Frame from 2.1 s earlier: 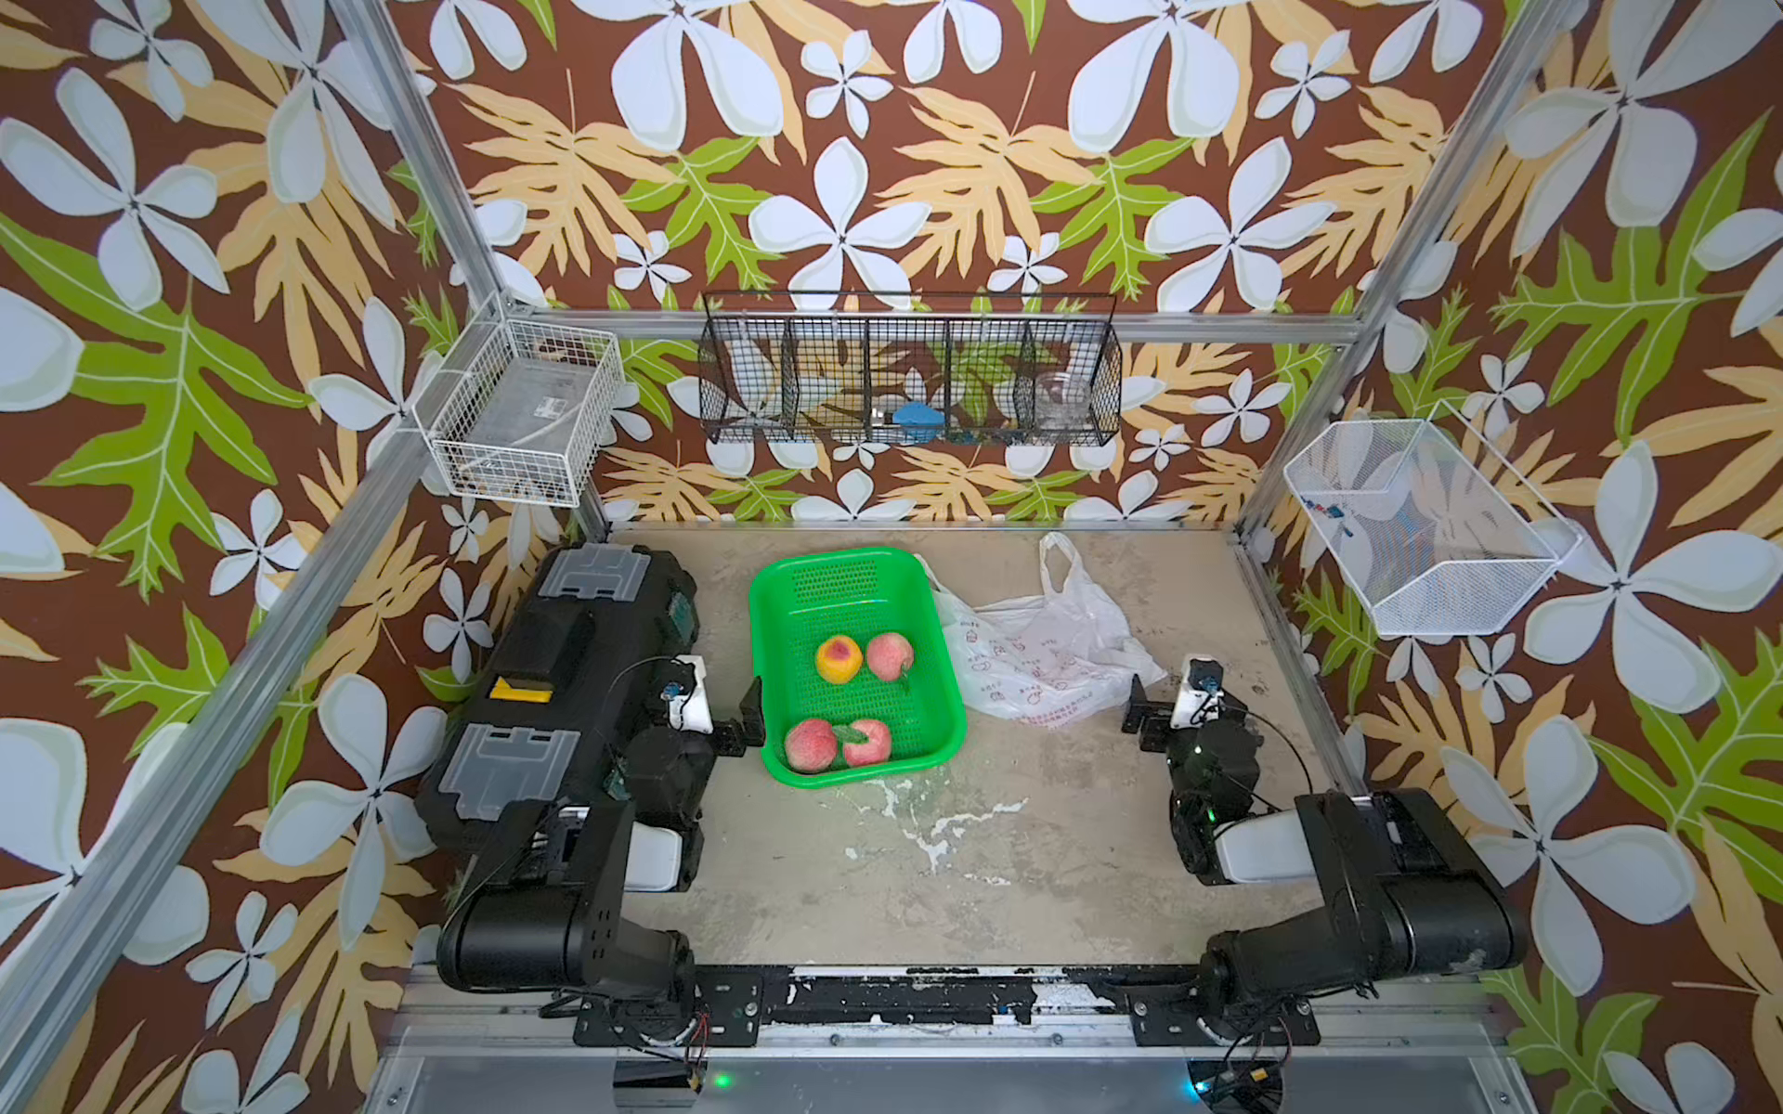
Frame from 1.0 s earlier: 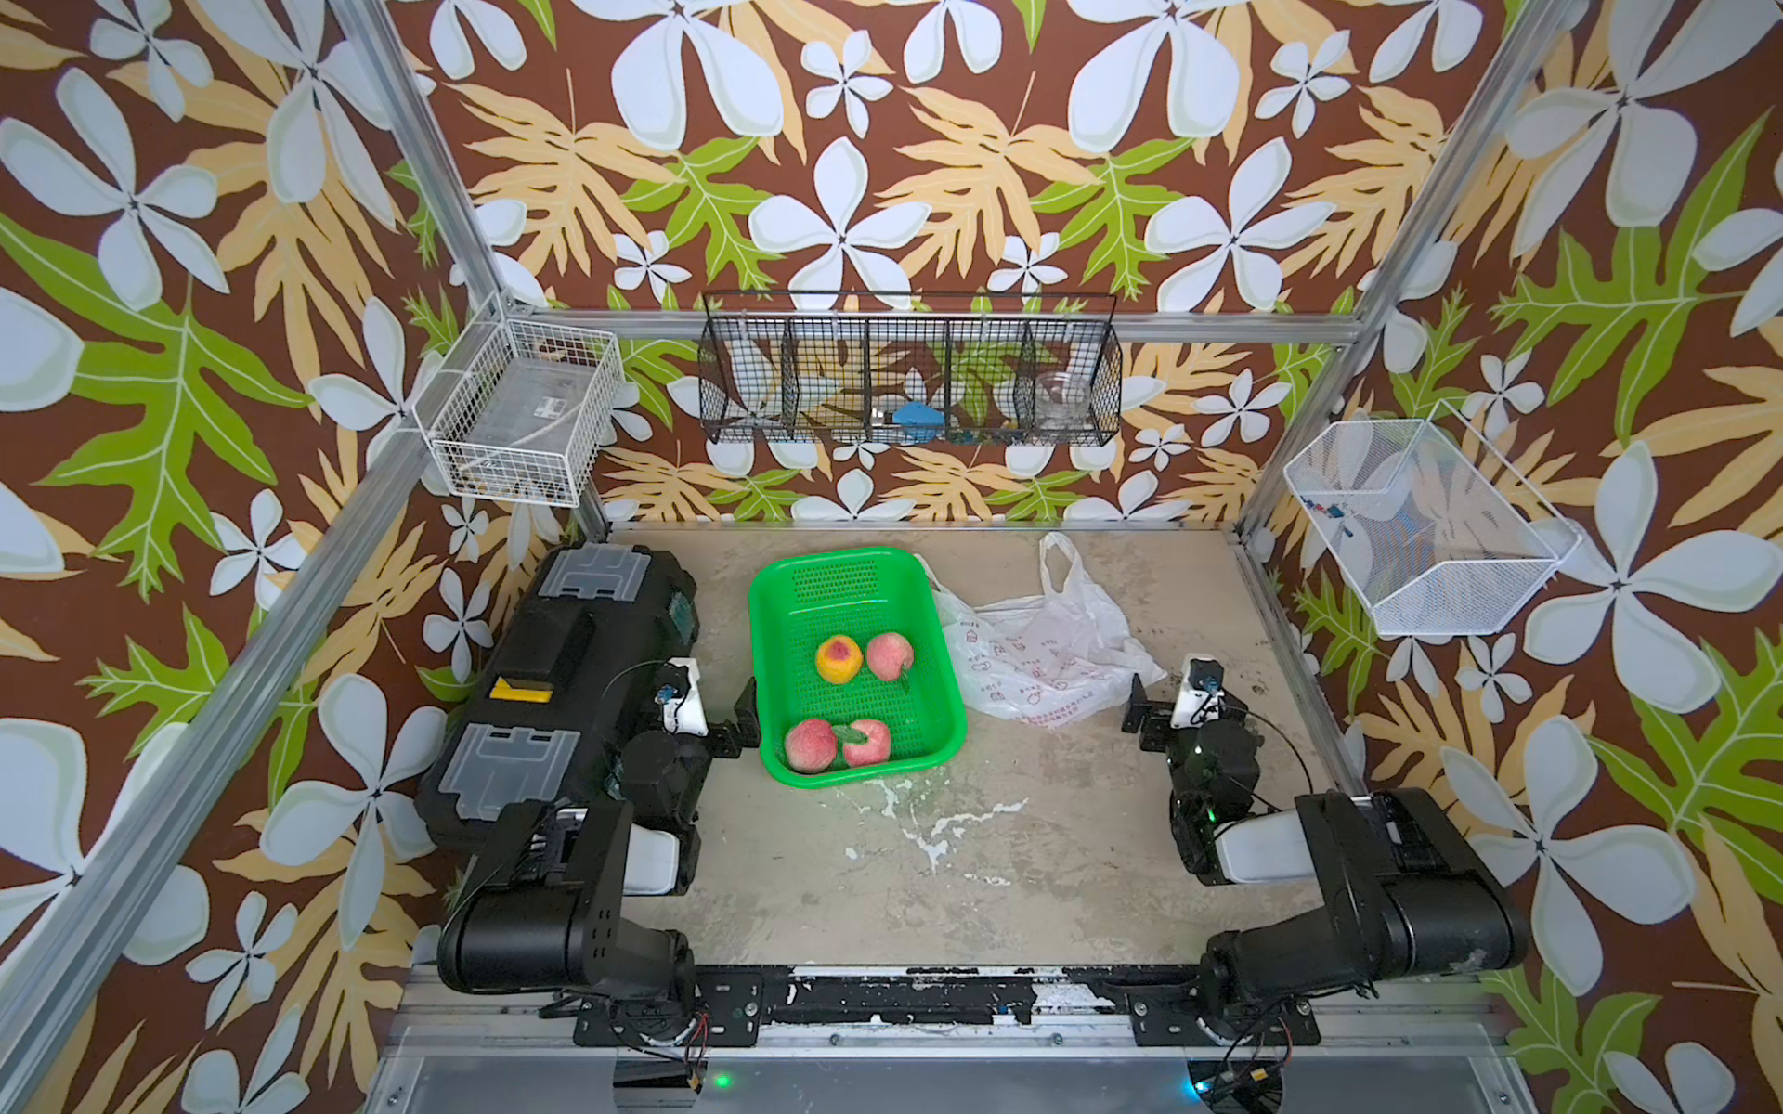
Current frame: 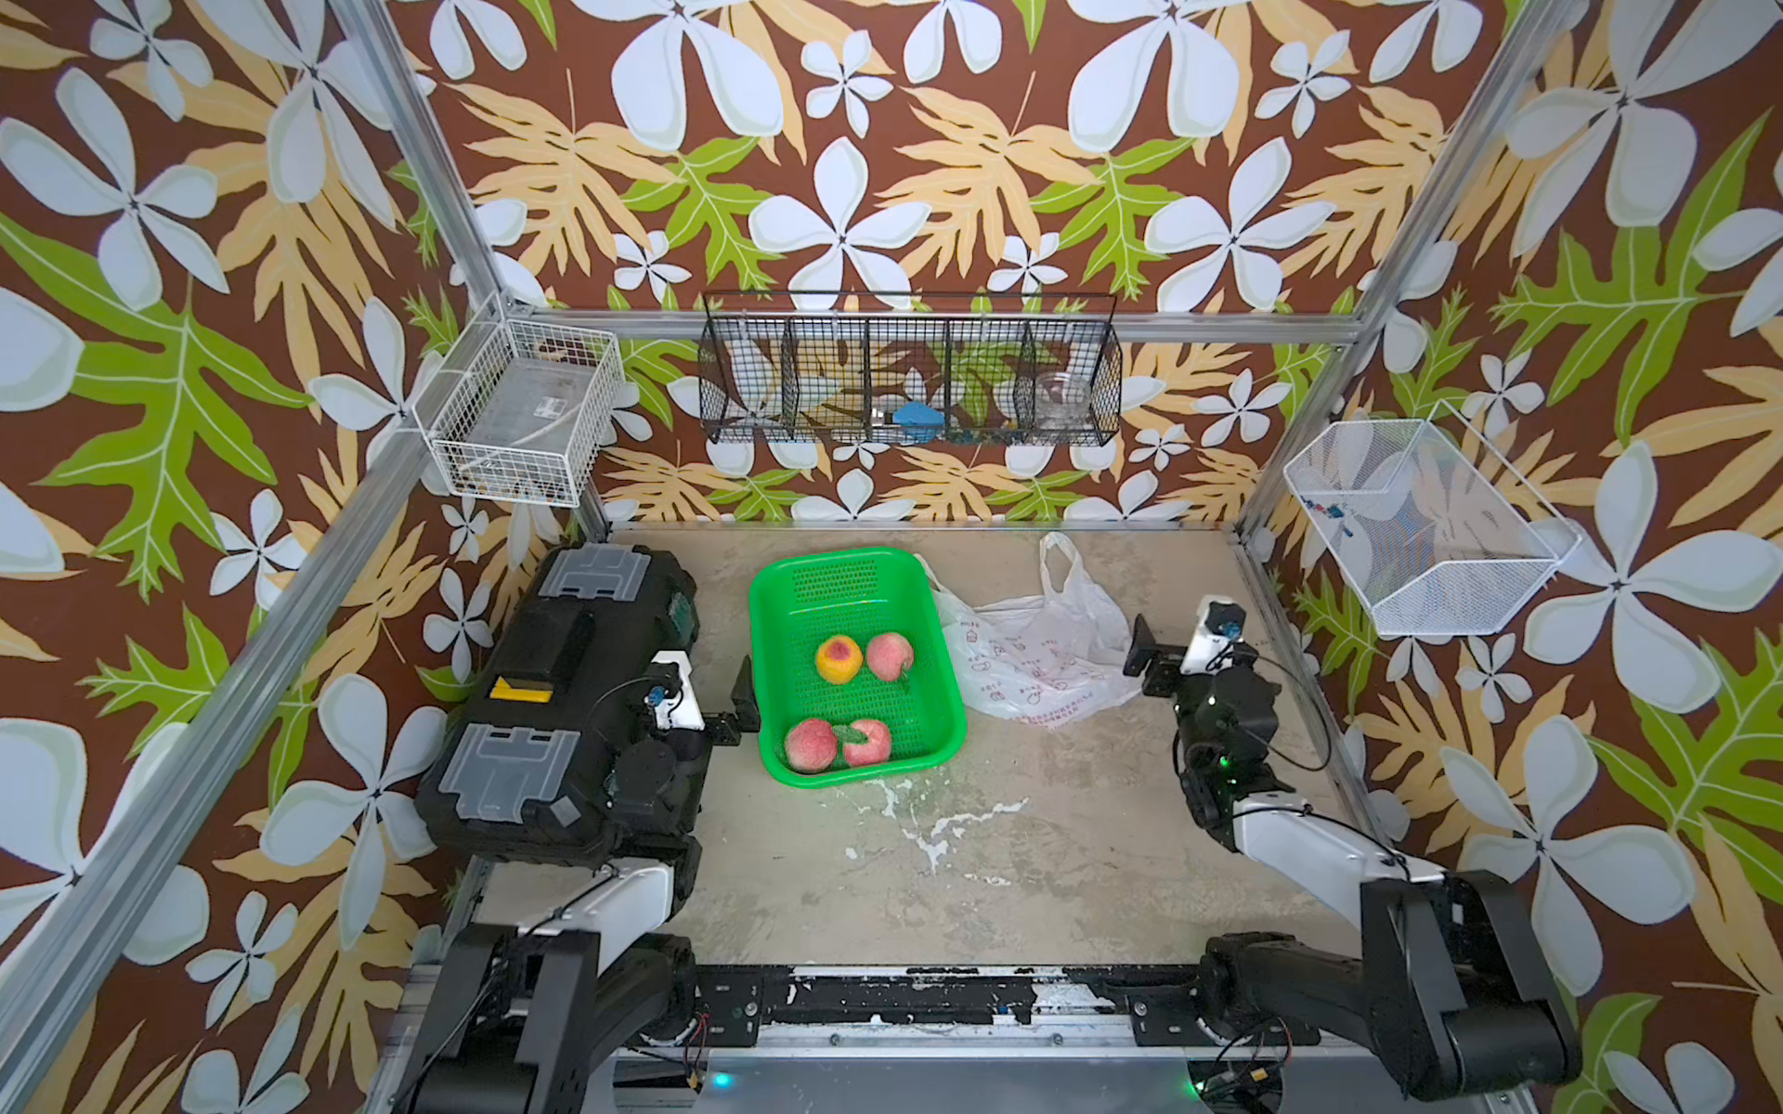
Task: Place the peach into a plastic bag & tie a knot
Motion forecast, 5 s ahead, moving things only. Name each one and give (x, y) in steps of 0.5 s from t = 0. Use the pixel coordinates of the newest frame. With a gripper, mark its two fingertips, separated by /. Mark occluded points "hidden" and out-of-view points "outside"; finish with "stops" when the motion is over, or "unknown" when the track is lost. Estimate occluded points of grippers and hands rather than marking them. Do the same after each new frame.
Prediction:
white plastic bag: (1039, 646) (1039, 646) (1039, 646) (1039, 646) (1042, 647) (1039, 648) (1027, 680) (1021, 698) (1009, 702) (983, 734) (958, 776)
robot's left gripper: (673, 659)/(745, 660) (668, 596)/(732, 573) (733, 617)/(778, 602) (841, 670)/(892, 667) (829, 670)/(886, 667) (881, 647)/(929, 632) (956, 611)/(1005, 595) (991, 600)/(1033, 601) (1012, 614)/(1014, 614) (1005, 669)/(1006, 670) (998, 693)/(998, 694)
robot's right gripper: (1142, 618)/(1215, 627) (1101, 628)/(1147, 658) (1078, 641)/(1121, 661) (992, 609)/(1043, 620) (961, 641)/(980, 642) (1016, 658)/(1017, 658) (1009, 695)/(1010, 695) (997, 706)/(998, 706) (990, 704)/(1033, 686) (1045, 626)/(1047, 625) (965, 681)/(965, 681)

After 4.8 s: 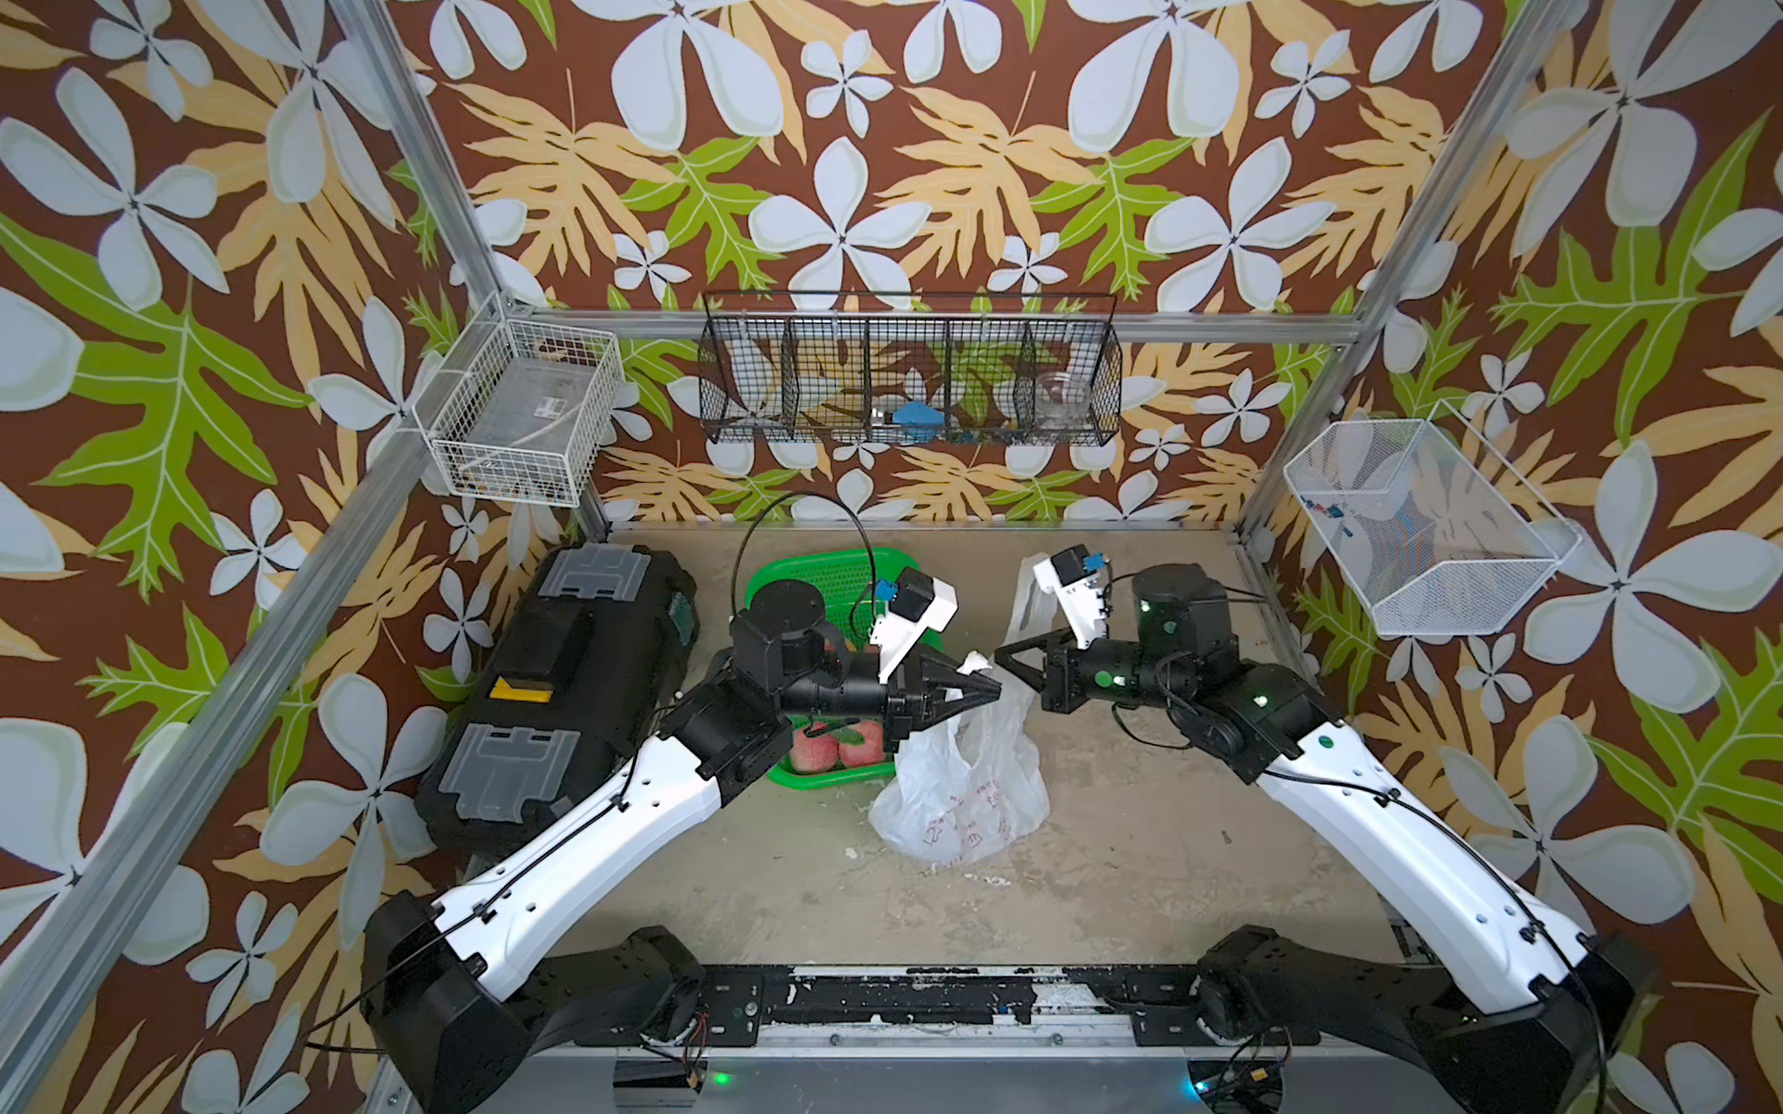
green plastic basket: (852, 663) (852, 663) (852, 663) (852, 663) (852, 663) (852, 663) (873, 654) (913, 638) (942, 627) stops
white plastic bag: (967, 758) (946, 803) (942, 812) (933, 784) (919, 777) (930, 784) (943, 788) (950, 798) (933, 802) (917, 810) (905, 816)
yellow peach: hidden hidden hidden hidden hidden (839, 660) (859, 651) (897, 633) (936, 613) stops
pink peach: hidden hidden hidden hidden hidden (886, 657) (908, 650) (950, 638) (984, 627) stops
pink peach: (811, 746) (811, 746) (811, 746) (811, 746) (811, 746) hidden hidden hidden hidden hidden (911, 702)
pink peach: (864, 741) (864, 741) (864, 741) (864, 741) hidden hidden hidden hidden (964, 702) (974, 702) (981, 702)
robot's left gripper: (998, 690)/(998, 691) (1001, 686)/(1001, 687) (994, 685)/(994, 686) (1010, 645)/(1011, 647) (954, 644)/(954, 646) (889, 704)/(890, 705) (901, 743)/(902, 744) (915, 711)/(916, 711) (893, 650)/(893, 650) (864, 661)/(865, 661) (862, 662)/(863, 662)
robot's right gripper: (996, 657)/(996, 656) (939, 724)/(940, 724) (989, 712)/(990, 712) (933, 730)/(933, 730) (1015, 727)/(1020, 725) (911, 688)/(932, 672) (904, 606)/(948, 598) (956, 607)/(964, 606) (1005, 579)/(1045, 580) (959, 618)/(1003, 604) (956, 627)/(990, 616)

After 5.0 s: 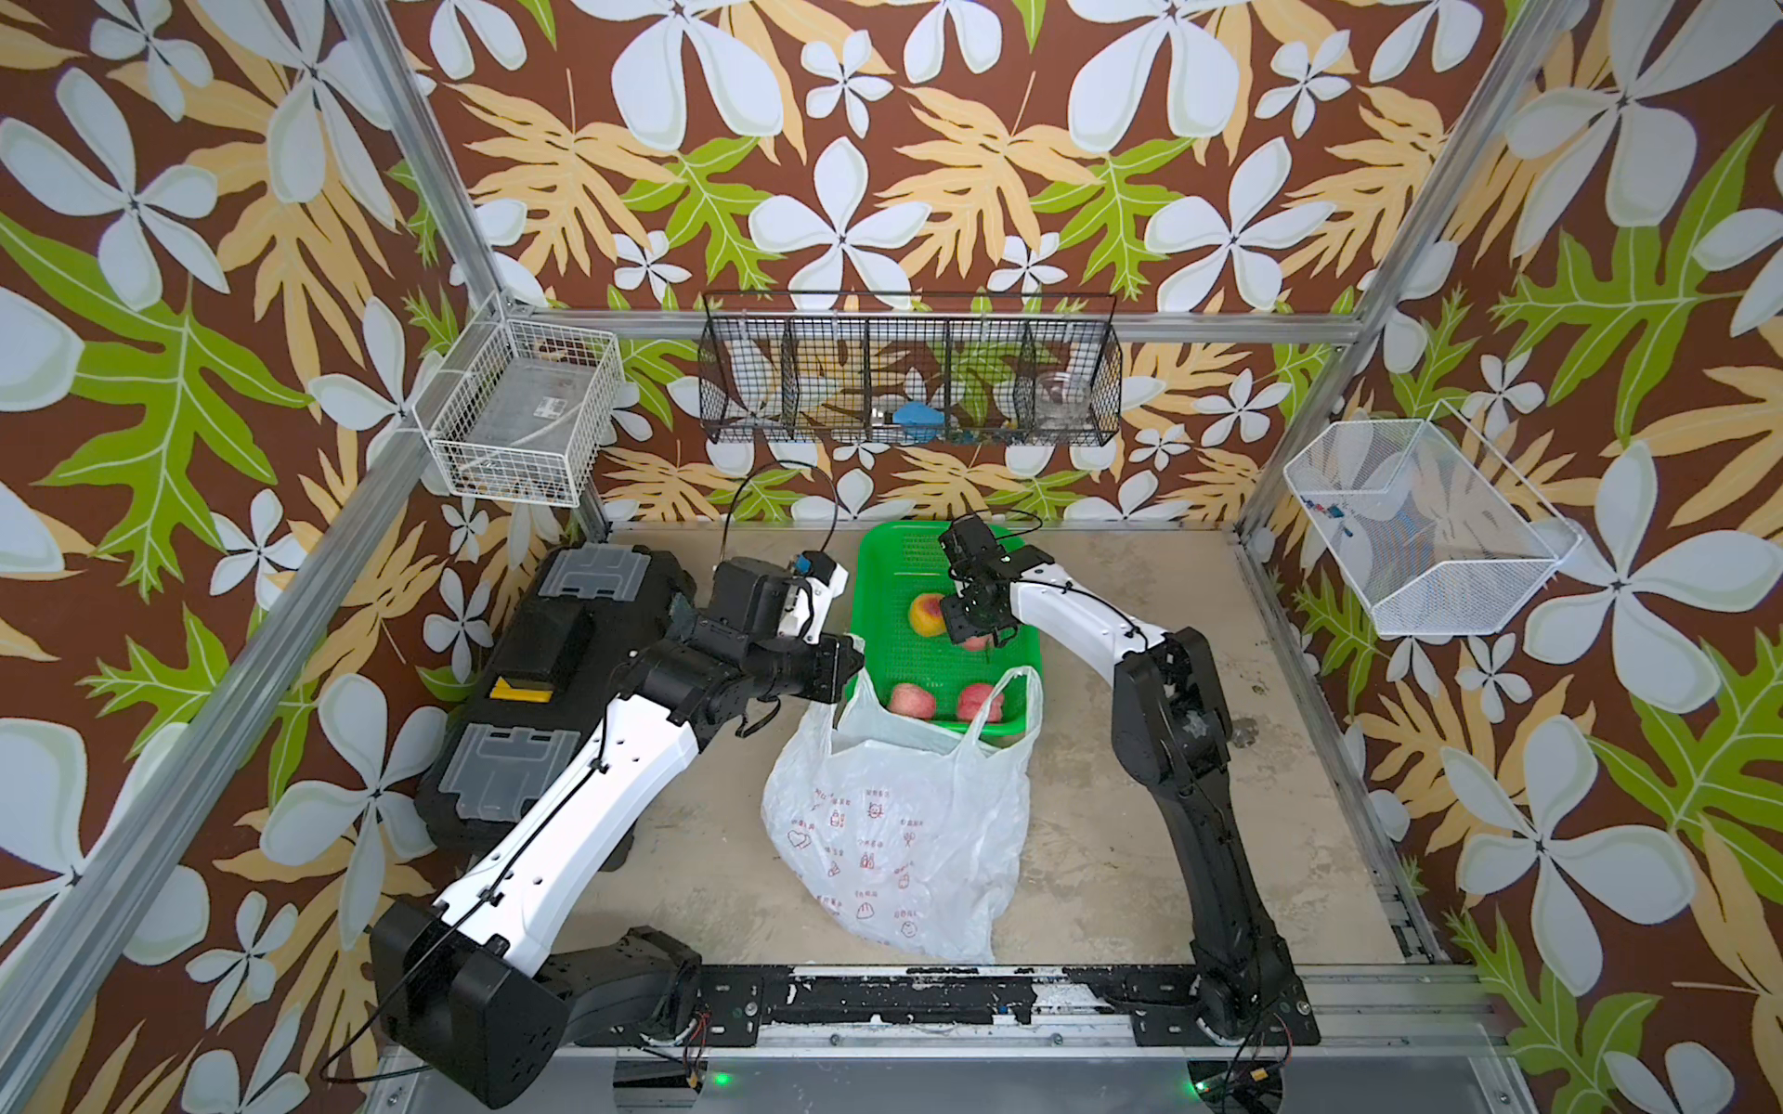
white plastic bag: (905, 816) (892, 788) (876, 770) (861, 758) (837, 758) (818, 776) (785, 759) stops
yellow peach: (928, 613) (928, 613) hidden hidden hidden (928, 613) (928, 613) hidden (967, 585) (889, 633) (810, 695)
pink peach: (978, 629) (942, 667) (895, 672) (869, 667) (867, 700) (853, 808) (808, 790) stops
robot's left gripper: (862, 662)/(863, 662) (863, 631)/(864, 632) (889, 609)/(890, 609) (907, 624)/(907, 624) (898, 614)/(898, 614) (792, 623)/(792, 623) (739, 587)/(740, 587) (761, 598)/(762, 597) (785, 602)/(786, 602) (827, 594)/(828, 594) (835, 593)/(836, 593)
robot's right gripper: (956, 627)/(990, 616) (953, 616)/(969, 610) (849, 656)/(863, 656) (849, 640)/(863, 654) (830, 679)/(861, 692) (898, 594)/(935, 600) (909, 596)/(958, 595) (923, 613)/(951, 611) (963, 589)/(988, 586) (814, 670)/(832, 661) (775, 679)/(799, 675)

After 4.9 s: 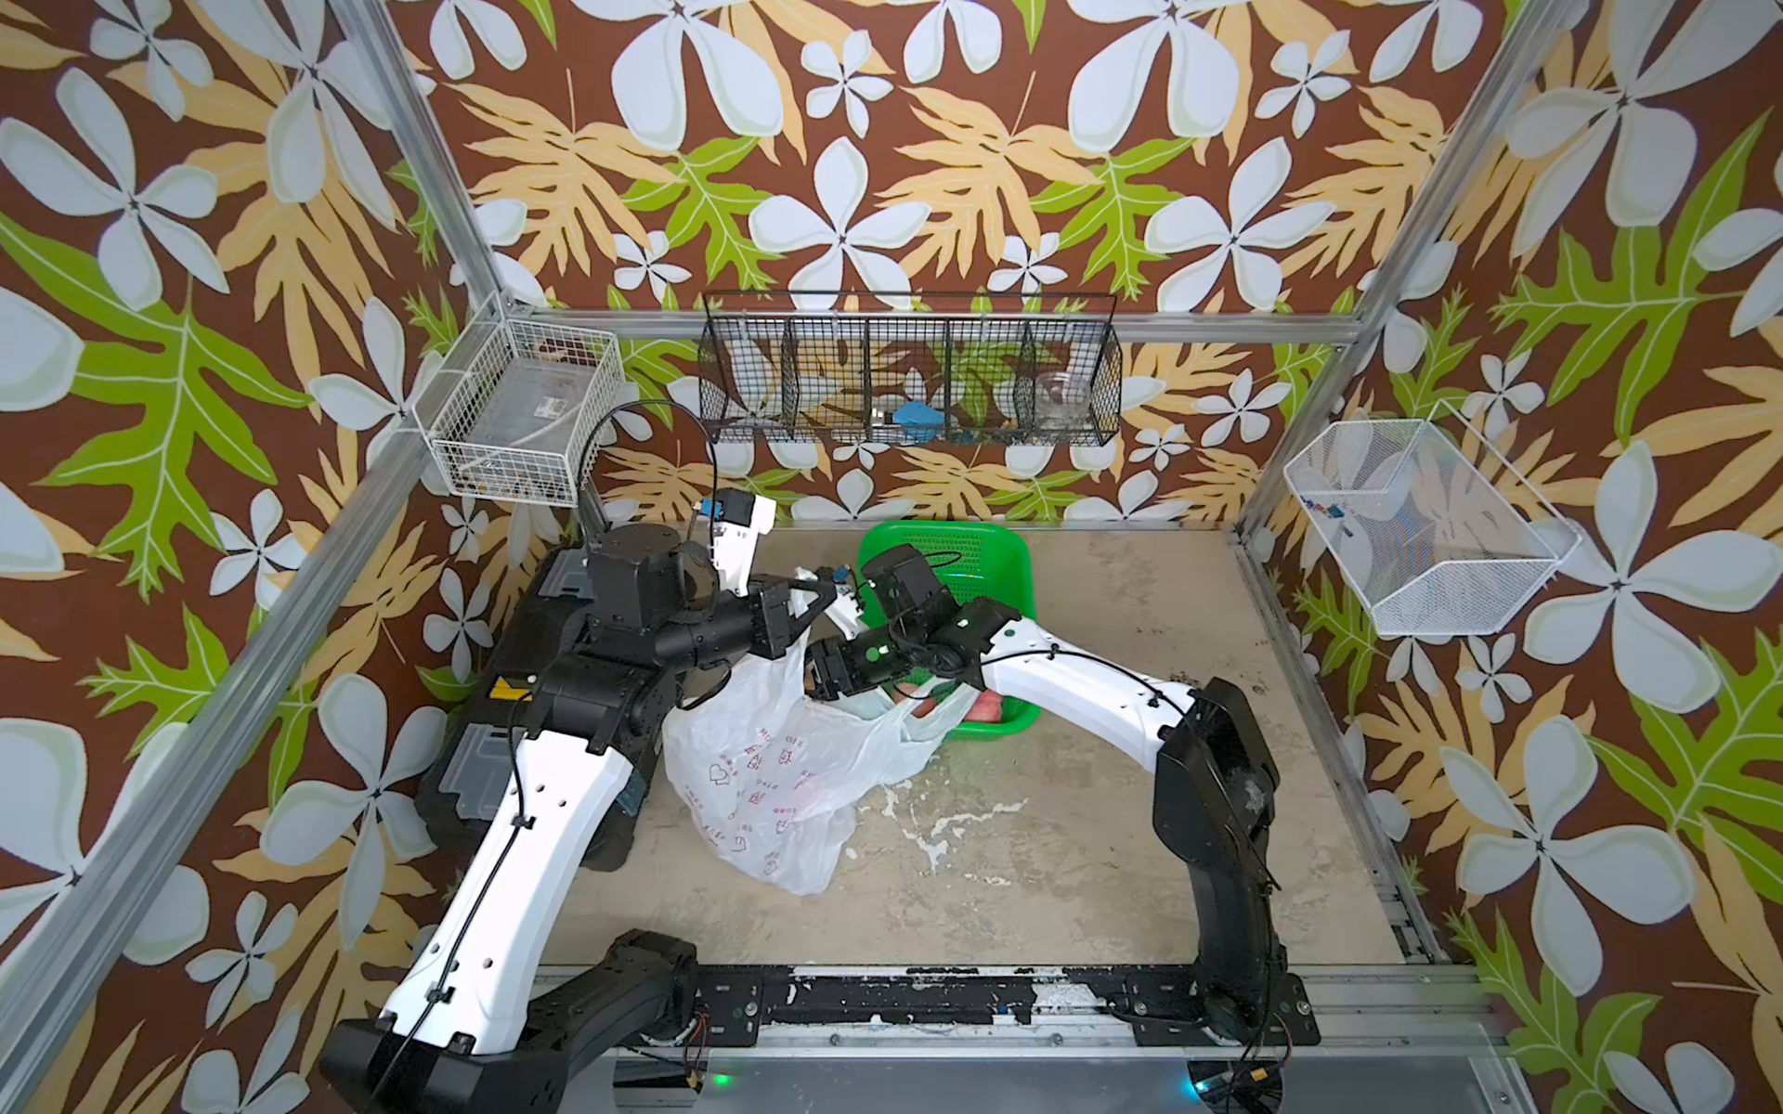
white plastic bag: (786, 758) (767, 753) (754, 755) (741, 755) (737, 752) (743, 749) (751, 730) (783, 724) (807, 746) stops
yellow peach: (822, 674) (764, 778) (747, 798) (738, 791) (742, 784) (752, 780) (759, 767) hidden hidden hidden hidden
pink peach: (797, 788) (797, 804) (794, 811) (787, 809) (786, 805) (791, 802) (782, 765) (811, 765) (833, 793) stops
pink peach: (911, 702) (911, 702) (911, 702) (911, 702) (909, 700) (913, 687) (892, 650) (839, 616) (841, 675) (830, 740) (822, 769)
robot's left gripper: (835, 592)/(836, 592) (781, 586)/(782, 586) (708, 569)/(709, 569) (721, 600)/(723, 599) (730, 594)/(731, 593) (750, 581)/(751, 580) (803, 558)/(804, 558) (863, 586)/(863, 586) (858, 618)/(859, 619) (842, 617)/(843, 617) (836, 626)/(837, 626)
robot's right gripper: (779, 690)/(803, 684) (809, 652)/(844, 647) (905, 679)/(951, 671) (891, 624)/(936, 612) (909, 678)/(953, 666) (896, 712)/(933, 697) (891, 651)/(914, 641) (780, 624)/(792, 620) (787, 722)/(800, 719) (812, 710)/(836, 701) (808, 667)/(852, 649)

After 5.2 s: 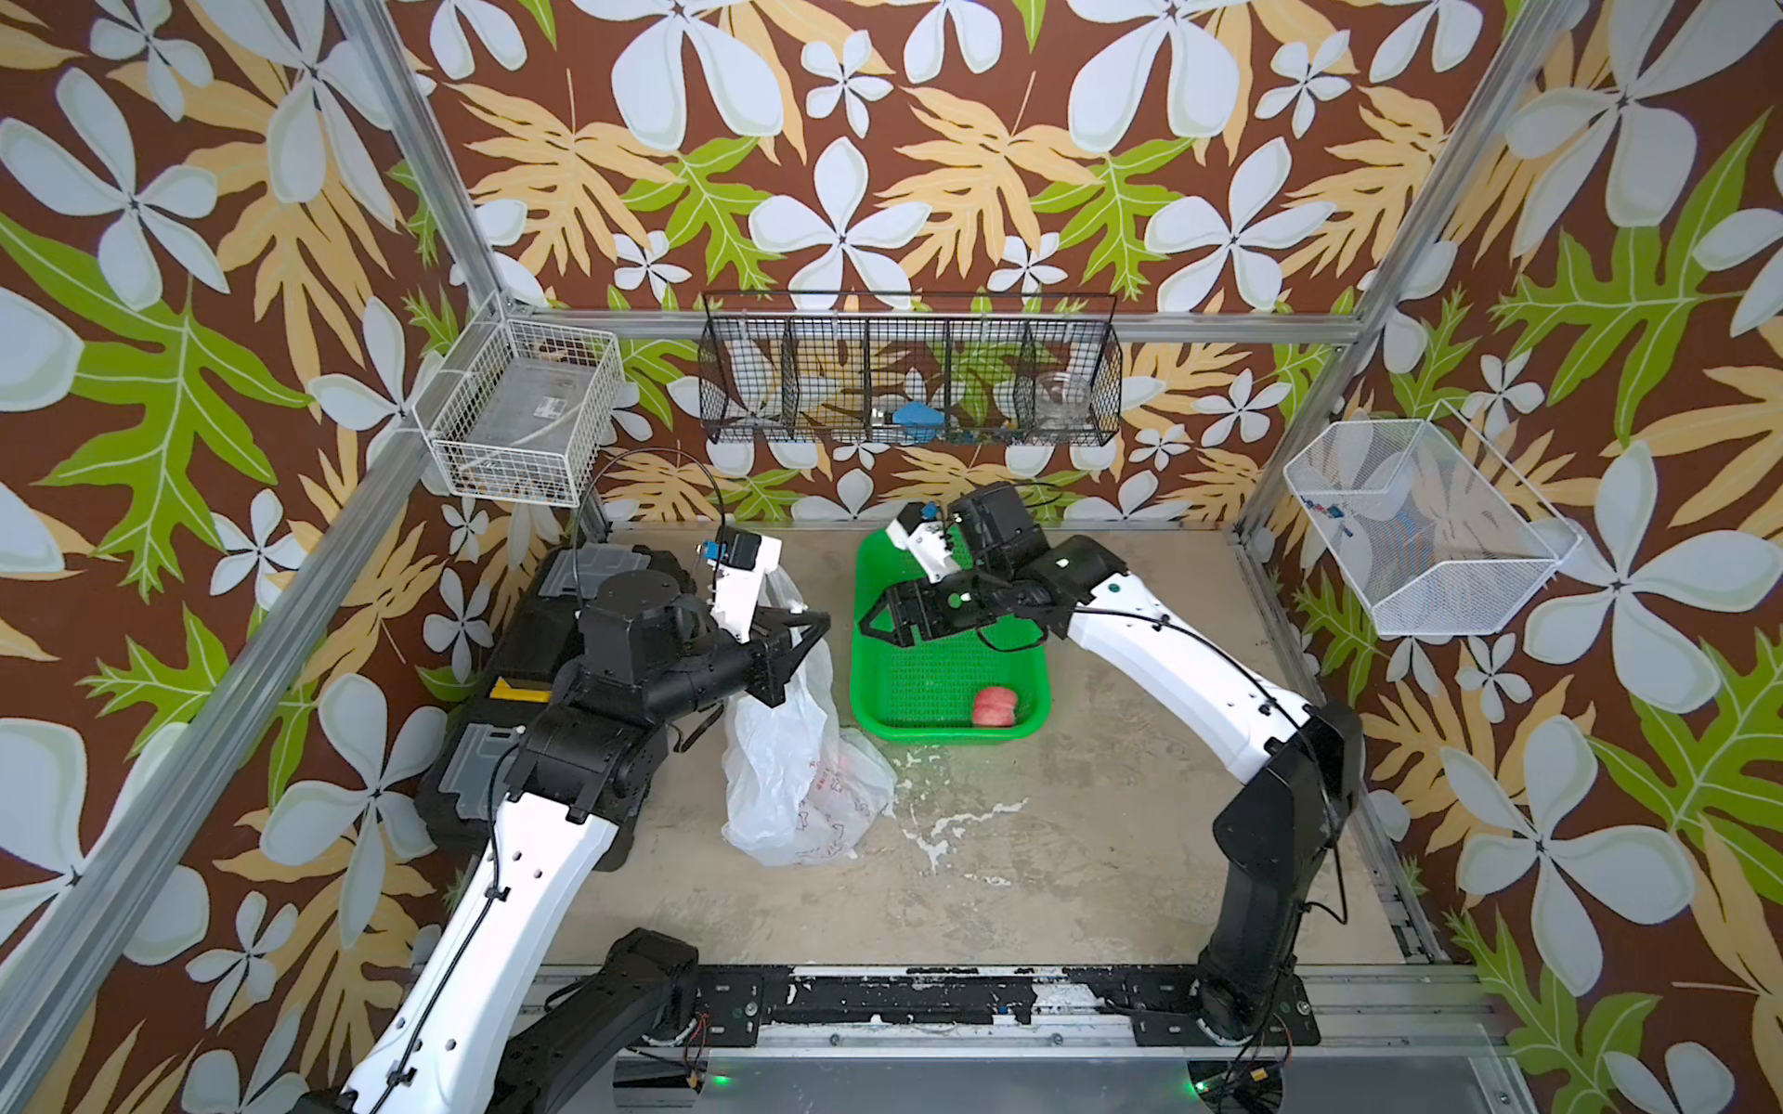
white plastic bag: (797, 741) (794, 738) (797, 738) (799, 742) (800, 750) (794, 752) (802, 754) (815, 756) (822, 758) stops
pink peach: (833, 799) (833, 799) (833, 799) (833, 799) (830, 798) (822, 797) hidden hidden hidden hidden (875, 795)
pink peach: (992, 707) (992, 707) (991, 700) (891, 647) (825, 674) hidden hidden hidden hidden hidden hidden
robot's right gripper: (861, 629)/(903, 619) (962, 699)/(1014, 679) (973, 701)/(1005, 689) (805, 614)/(828, 603) (744, 701)/(757, 691) (754, 703)/(784, 692) (801, 633)/(842, 622) (809, 598)/(860, 590) (739, 619)/(784, 605) (759, 574)/(769, 571) (867, 544)/(868, 544)

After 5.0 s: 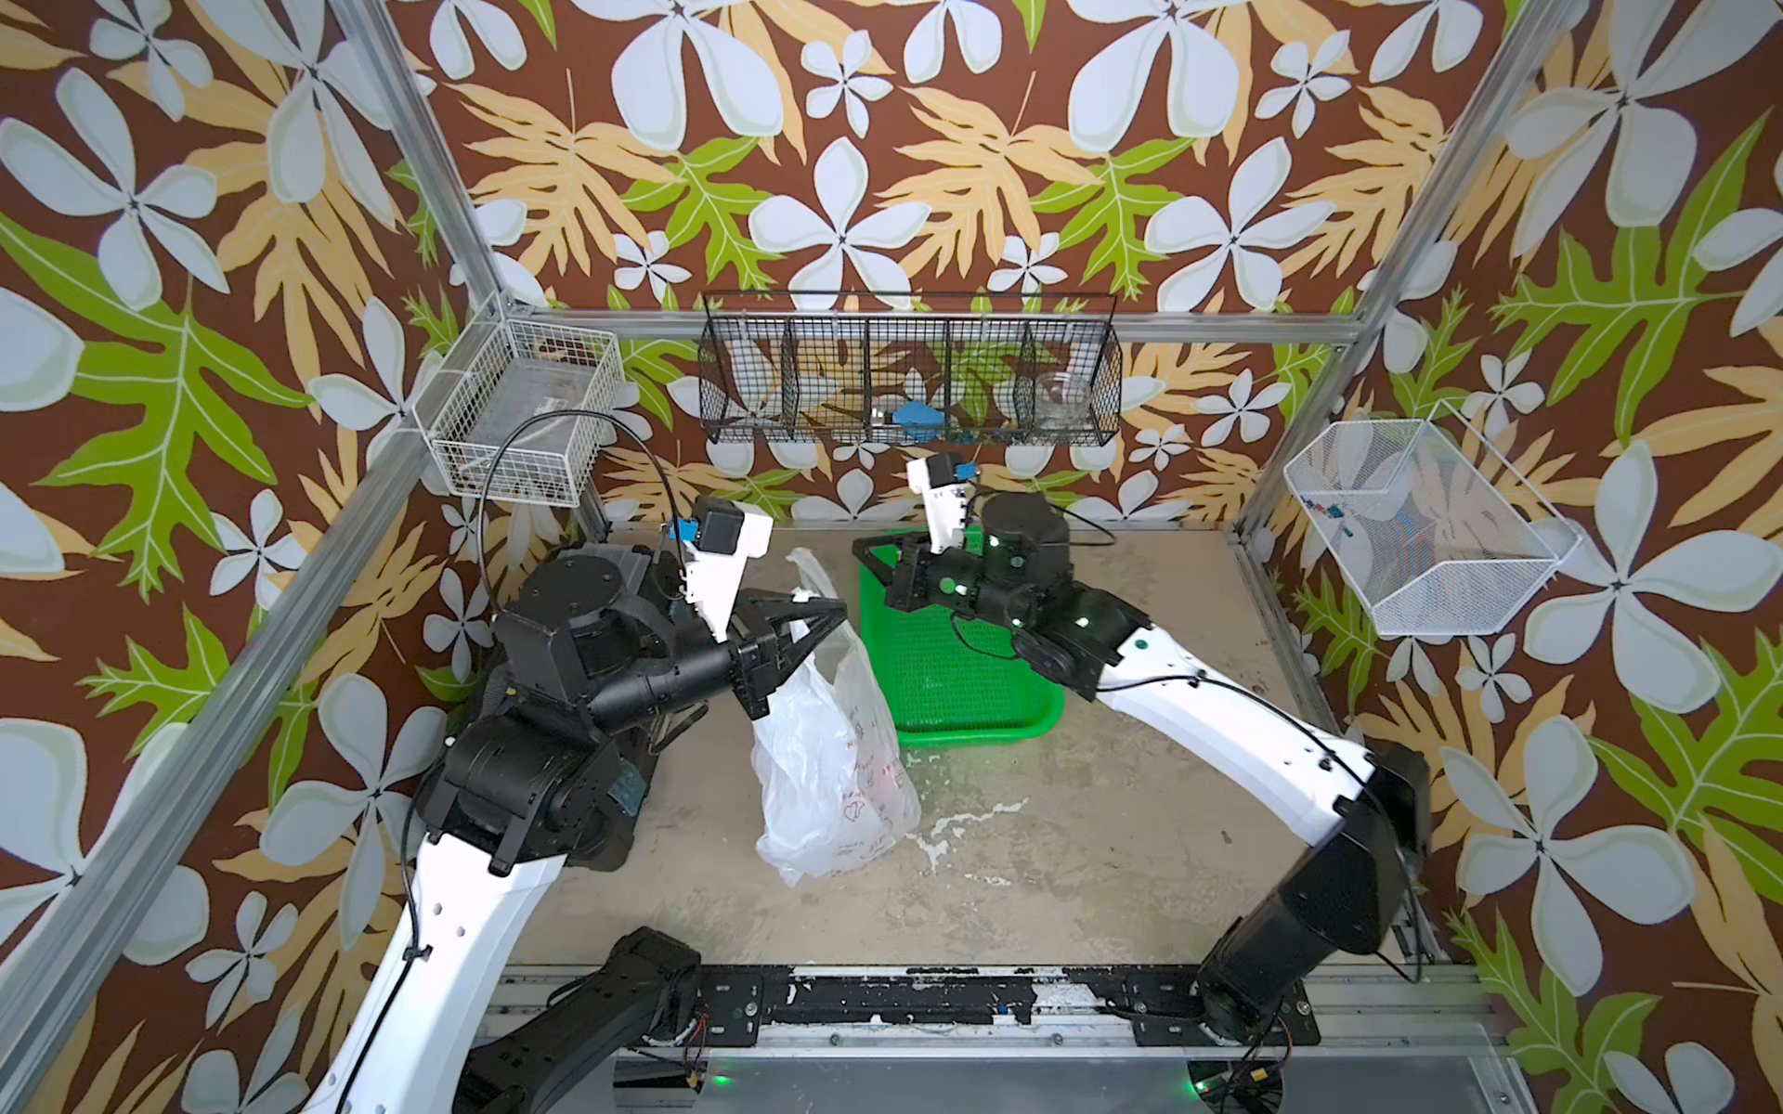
white plastic bag: (830, 752) (816, 827) (839, 799) (839, 799) (839, 799) (925, 755) (945, 750) (947, 749) (942, 760) stops
pink peach: (878, 785) (833, 922) (830, 888) (830, 888) (833, 888) (953, 837) (984, 827) stops
pink peach: hidden (822, 861) (827, 841) (827, 841) (830, 841) (962, 792) (992, 784) stops
robot's left gripper: (846, 609)/(846, 610) (864, 641)/(865, 642) (870, 633)/(870, 633) (874, 630)/(874, 631) (871, 632)/(872, 633) (865, 626)/(866, 626) (878, 639)/(878, 640) (888, 658)/(889, 659) (898, 679)/(898, 680) stops
robot's right gripper: (855, 546)/(855, 546) (952, 570)/(964, 571) (956, 675)/(1023, 687) (1003, 673)/(1072, 693) (998, 710)/(1002, 712) (1035, 593)/(1037, 594) (1032, 592)/(1034, 592) (1050, 590)/(1086, 587) (911, 630)/(940, 616) (855, 657)/(883, 647) (857, 661)/(871, 657)

